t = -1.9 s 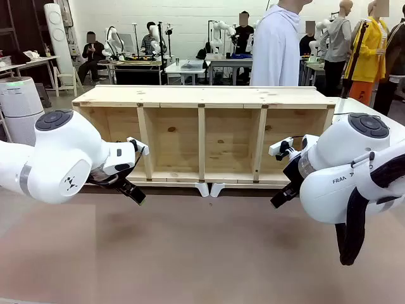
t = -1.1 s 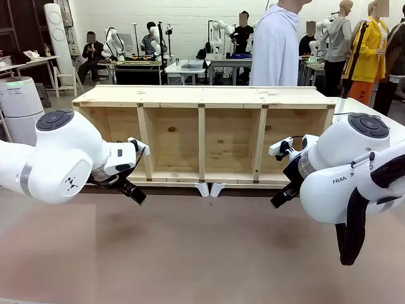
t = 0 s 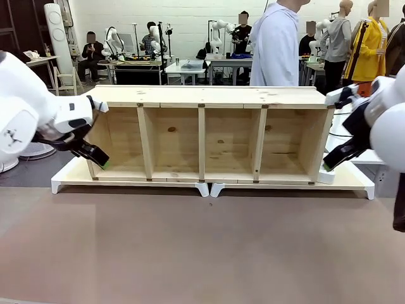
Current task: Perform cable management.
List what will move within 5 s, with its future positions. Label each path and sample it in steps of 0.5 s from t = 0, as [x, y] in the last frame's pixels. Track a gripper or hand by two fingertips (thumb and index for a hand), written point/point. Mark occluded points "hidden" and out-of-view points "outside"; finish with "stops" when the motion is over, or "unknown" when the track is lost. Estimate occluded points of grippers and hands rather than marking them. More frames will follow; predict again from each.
black power cable with plug: [352, 114] [352, 114] [351, 114] [349, 113] [345, 111] [244, 64] hidden hidden hidden hidden hidden
hand on the right: outside outside outside outside [328, 79]/[334, 84] [270, 61]/[271, 65] outside outside outside outside outside
robot's left gripper: [106, 166]/[82, 155] [75, 134]/[47, 123] [59, 131]/[28, 121] stops
robot's right gripper: [355, 154]/[328, 167] [394, 133]/[360, 146] outside/[373, 137] stops

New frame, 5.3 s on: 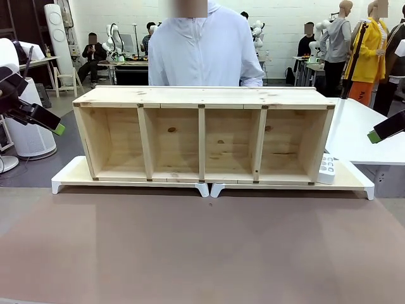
black power cable with plug: hidden hidden hidden [153, 193] [148, 198] [146, 199] [145, 208] [147, 214] stops
robot's right gripper: outside/[372, 137] outside/[372, 137] outside/[372, 137] outside/[372, 137] outside/[372, 137] outside/[372, 137] outside/[372, 137] outside/[372, 137] outside/[372, 137] outside/[372, 137] [345, 131]/[317, 146]

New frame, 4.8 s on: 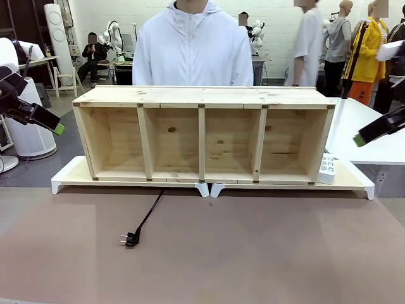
robot's right gripper: [382, 129]/[350, 143] [300, 133]/[275, 148] [243, 153]/[212, 160] [221, 157]/[189, 159] [174, 182]/[142, 181] [169, 202]/[137, 202] [171, 209]/[140, 212] [161, 212]/[130, 216] [159, 219]/[129, 223] stops

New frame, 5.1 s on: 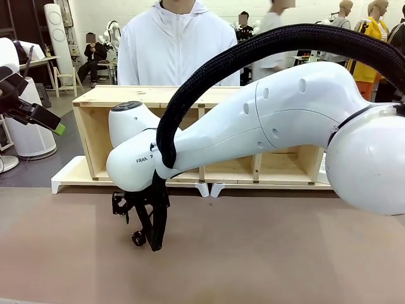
robot's right gripper: [159, 218]/[128, 222] [159, 219]/[128, 223] [158, 219]/[127, 223] [162, 223]/[132, 227] [161, 227]/[131, 230] [157, 229]/[137, 231] [151, 232]/[145, 232] [149, 234]/[145, 234] stops

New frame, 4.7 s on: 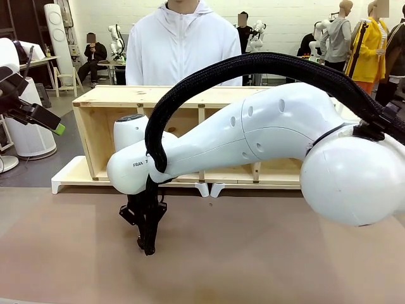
black power cable with plug: [152, 215] [153, 215] [166, 210] [193, 204] [216, 202] [228, 202] [230, 201] [239, 201] [265, 200] [286, 197] [286, 187]
robot's right gripper: [149, 234]/[144, 235] [150, 234]/[146, 234] [170, 224]/[165, 224] [205, 220]/[200, 220] [234, 221]/[229, 220] [252, 217]/[247, 216] [252, 218]/[246, 217] [269, 216]/[264, 215] [335, 217]/[329, 216] [374, 200]/[368, 198] [368, 162]/[363, 161]

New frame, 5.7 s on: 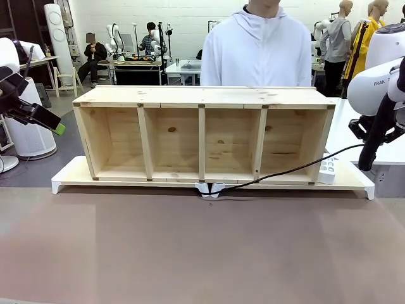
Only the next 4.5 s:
black power cable with plug: [286, 172] [288, 180] [289, 182] [291, 182] [292, 181] [292, 181] [292, 181] [292, 182] [293, 185] [293, 187]
hand on the right: outside outside outside outside [335, 132]/[330, 137] [336, 130]/[335, 142] [344, 136]/[343, 153] [349, 141]/[340, 146] [348, 144]/[338, 148] [347, 146]/[337, 149]
robot's right gripper: [374, 149]/[369, 149] [356, 139]/[351, 138] [353, 136]/[349, 136] [356, 135]/[351, 134] [361, 136]/[356, 136] [361, 137]/[356, 136] [361, 137]/[356, 136] [363, 137]/[354, 136] [369, 137]/[348, 134] [372, 137]/[346, 132]

